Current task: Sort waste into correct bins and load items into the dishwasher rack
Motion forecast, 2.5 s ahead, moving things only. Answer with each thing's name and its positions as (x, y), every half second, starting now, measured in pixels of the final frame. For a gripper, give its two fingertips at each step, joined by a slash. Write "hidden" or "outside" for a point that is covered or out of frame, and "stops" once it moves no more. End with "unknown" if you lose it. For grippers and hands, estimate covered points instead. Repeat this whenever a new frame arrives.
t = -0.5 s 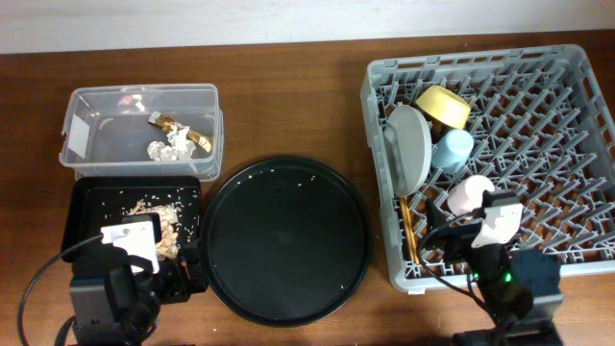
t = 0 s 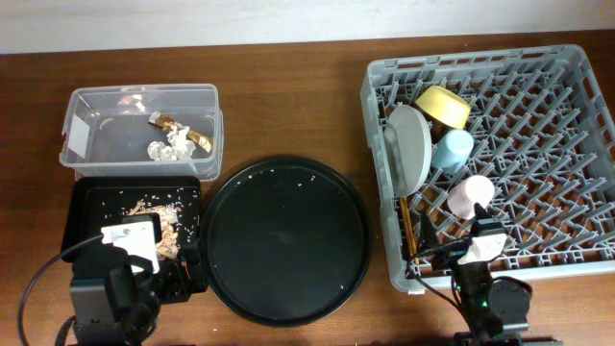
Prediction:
robot's left gripper: (146, 250)/(202, 242) (146, 250)/(202, 242) (144, 246)/(200, 239) (168, 219)/(218, 220) stops

